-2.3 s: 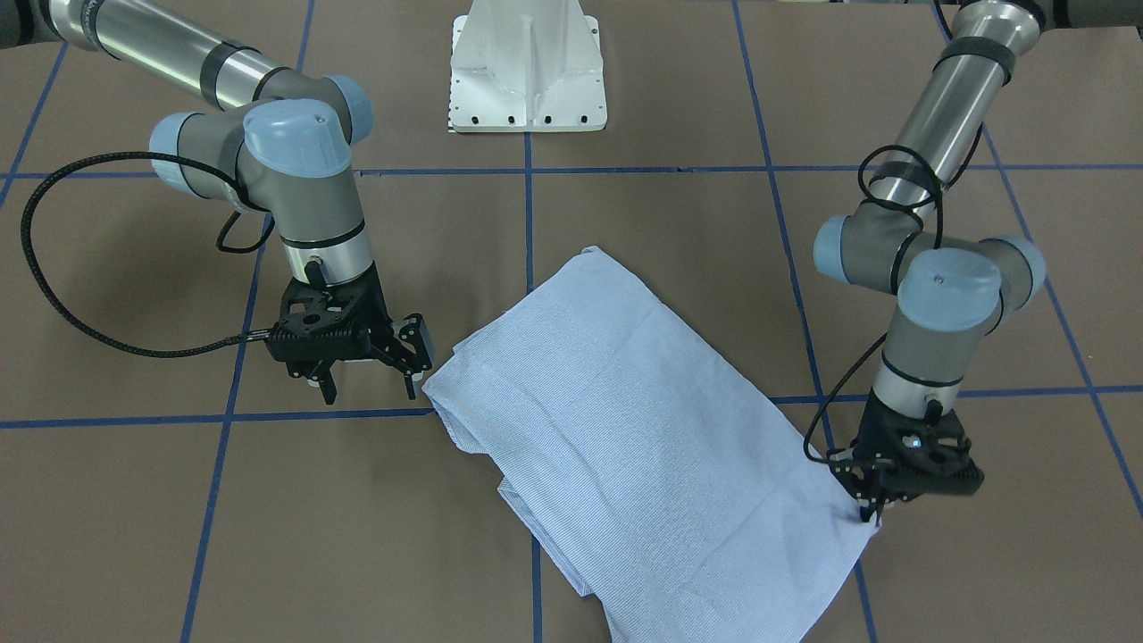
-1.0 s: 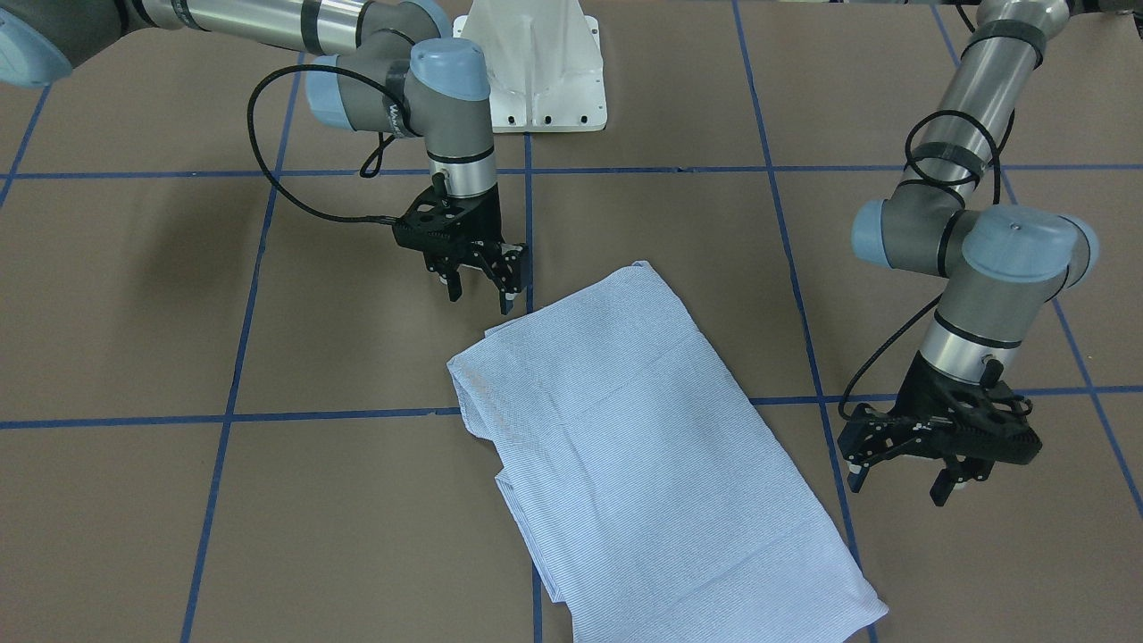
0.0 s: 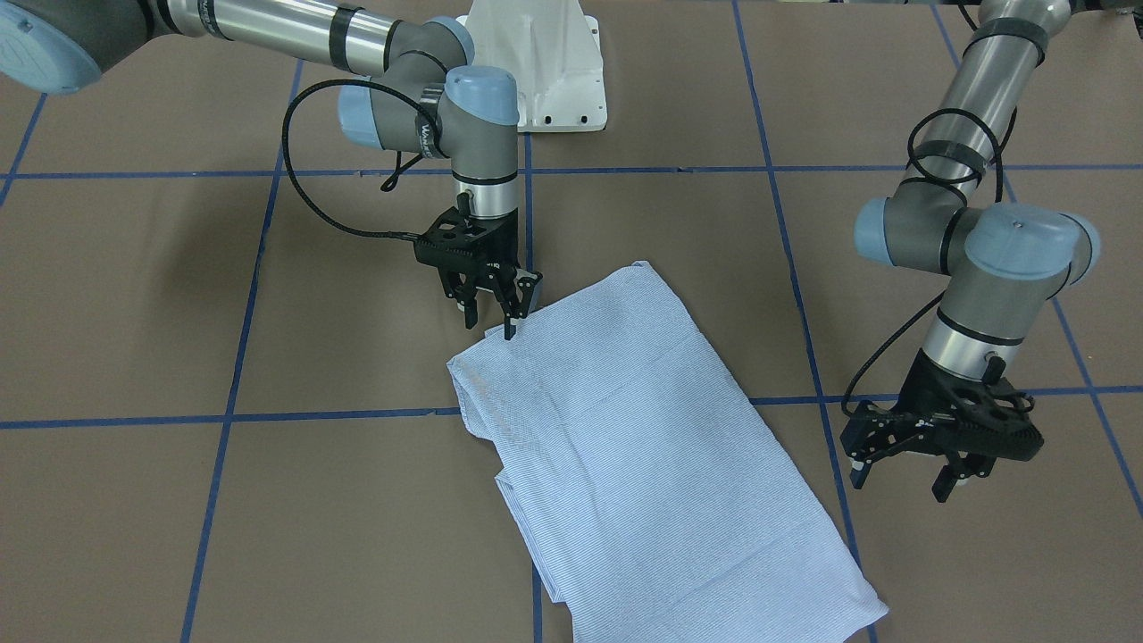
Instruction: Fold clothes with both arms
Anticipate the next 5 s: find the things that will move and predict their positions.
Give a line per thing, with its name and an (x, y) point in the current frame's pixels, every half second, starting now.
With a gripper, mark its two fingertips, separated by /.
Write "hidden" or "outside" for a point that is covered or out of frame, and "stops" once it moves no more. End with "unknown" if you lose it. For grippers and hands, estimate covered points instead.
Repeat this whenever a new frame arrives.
robot's left gripper: (933, 497)/(857, 484) (934, 496)/(857, 483) (932, 495)/(856, 481) (930, 494)/(855, 480) (930, 494)/(854, 480) (930, 493)/(854, 480) (930, 494)/(854, 480) (918, 480)/(844, 466) (823, 369)/(764, 357) (714, 282)/(672, 281) (662, 269)/(634, 275)
robot's right gripper: (509, 337)/(473, 327) (516, 348)/(481, 338) (518, 350)/(483, 340) (513, 348)/(477, 336) (512, 347)/(477, 336) (511, 347)/(482, 337) (501, 341)/(500, 341) (501, 333)/(500, 333) stops

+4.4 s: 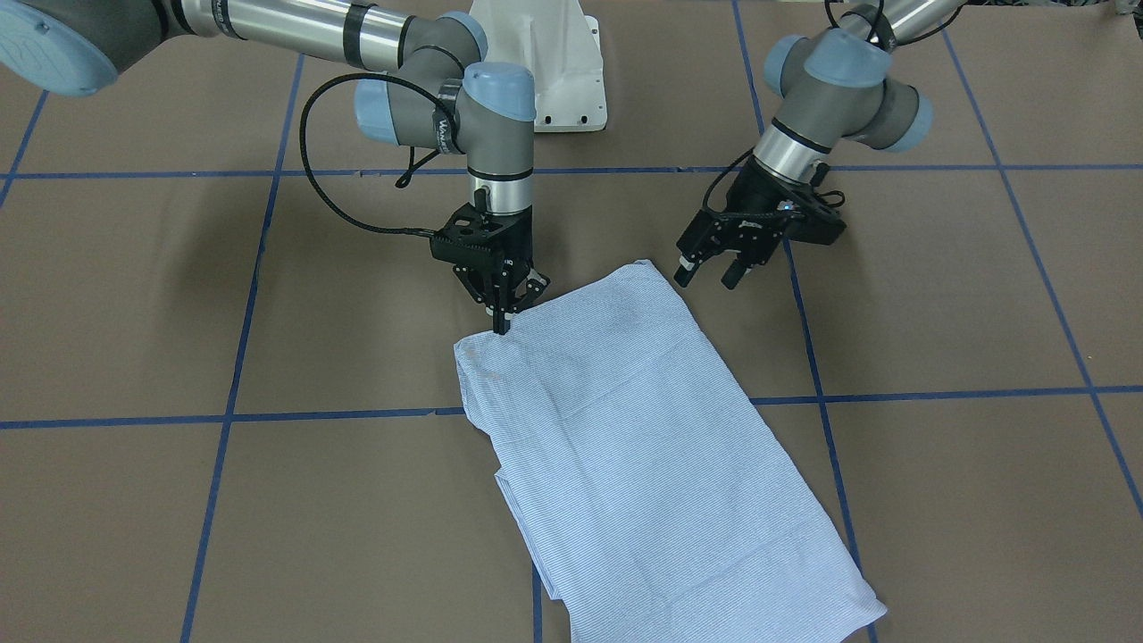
light blue striped shirt: (650, 472) (650, 472) (650, 472) (633, 452) (600, 414) (567, 375) (552, 345) (555, 347) (559, 348) (567, 380) (575, 410)
robot's left gripper: (727, 289)/(682, 286) (669, 270)/(639, 275) (654, 268)/(627, 275) (651, 272)/(631, 277) (633, 268)/(632, 268) (590, 203)/(589, 203) (571, 117)/(569, 117) (592, 147)/(590, 147) (633, 203)/(631, 203) (657, 288)/(656, 288) (682, 378)/(681, 379)
robot's right gripper: (502, 332)/(501, 331) (505, 329)/(504, 329) (505, 329)/(504, 328) (505, 329)/(503, 328) (496, 317)/(495, 317) (476, 200)/(475, 200) (461, 139)/(460, 139) (474, 172)/(473, 172) (484, 218)/(483, 218) (506, 309)/(504, 309) (513, 389)/(512, 389)

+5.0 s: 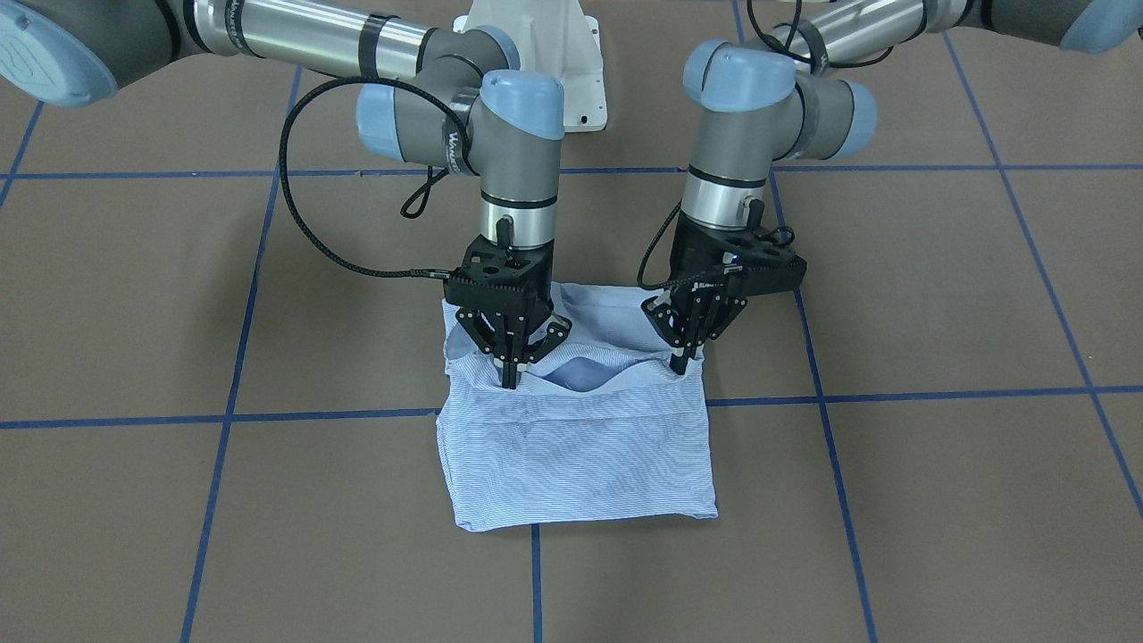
light blue striped shirt: (575, 409) (578, 420) (581, 426) (583, 432) stops
robot's left gripper: (681, 373)/(679, 373) (691, 434)/(689, 434) (704, 478)/(697, 479) (754, 470)/(690, 468) (846, 372)/(769, 360) (1013, 264)/(927, 244) outside outside outside outside outside
robot's right gripper: (512, 386)/(511, 386) (523, 415)/(522, 415) (511, 448)/(509, 447) (518, 459)/(463, 454) (418, 386)/(329, 388) (109, 306)/outside outside outside outside outside outside

